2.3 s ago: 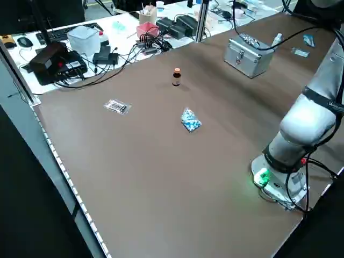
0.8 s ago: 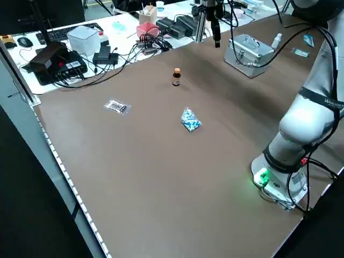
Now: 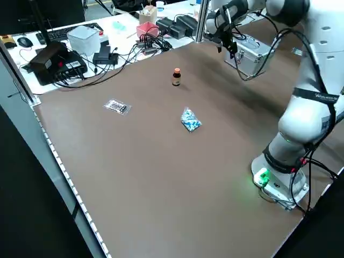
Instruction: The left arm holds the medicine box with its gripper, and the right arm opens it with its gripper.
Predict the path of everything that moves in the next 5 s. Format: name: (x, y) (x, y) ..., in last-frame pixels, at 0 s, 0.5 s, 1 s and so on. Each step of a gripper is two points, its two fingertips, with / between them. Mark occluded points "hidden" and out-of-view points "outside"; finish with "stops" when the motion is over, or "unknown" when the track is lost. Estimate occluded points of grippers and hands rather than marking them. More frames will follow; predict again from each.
black robot gripper: (220, 52)/(232, 58) (230, 54)/(242, 60) (236, 56)/(247, 61) (236, 55)/(245, 60) (237, 56)/(243, 59) stops

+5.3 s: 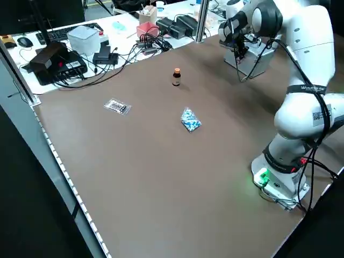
silver metal medicine box: (249, 55) (249, 55) (250, 54) (250, 52) (251, 51) (252, 50) (253, 49) (253, 48) stops
black robot gripper: (239, 58)/(241, 59) (239, 58)/(241, 59) (239, 58)/(241, 59) (239, 58)/(241, 59) (239, 58)/(241, 59) (239, 58)/(241, 59) (239, 58)/(241, 59) (239, 58)/(241, 59) (239, 58)/(241, 59) (236, 56)/(242, 59) (232, 54)/(241, 58)

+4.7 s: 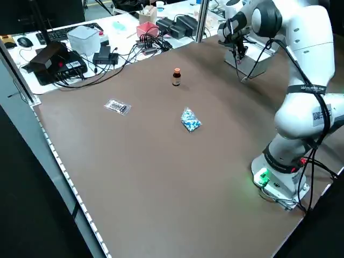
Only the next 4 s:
black robot gripper: (235, 55)/(242, 59) (230, 53)/(241, 58) (223, 50)/(235, 56) (213, 44)/(223, 50) (205, 35)/(211, 41) (197, 26)/(200, 32) (194, 19)/(195, 26) (191, 14)/(192, 19) (189, 10)/(189, 14)

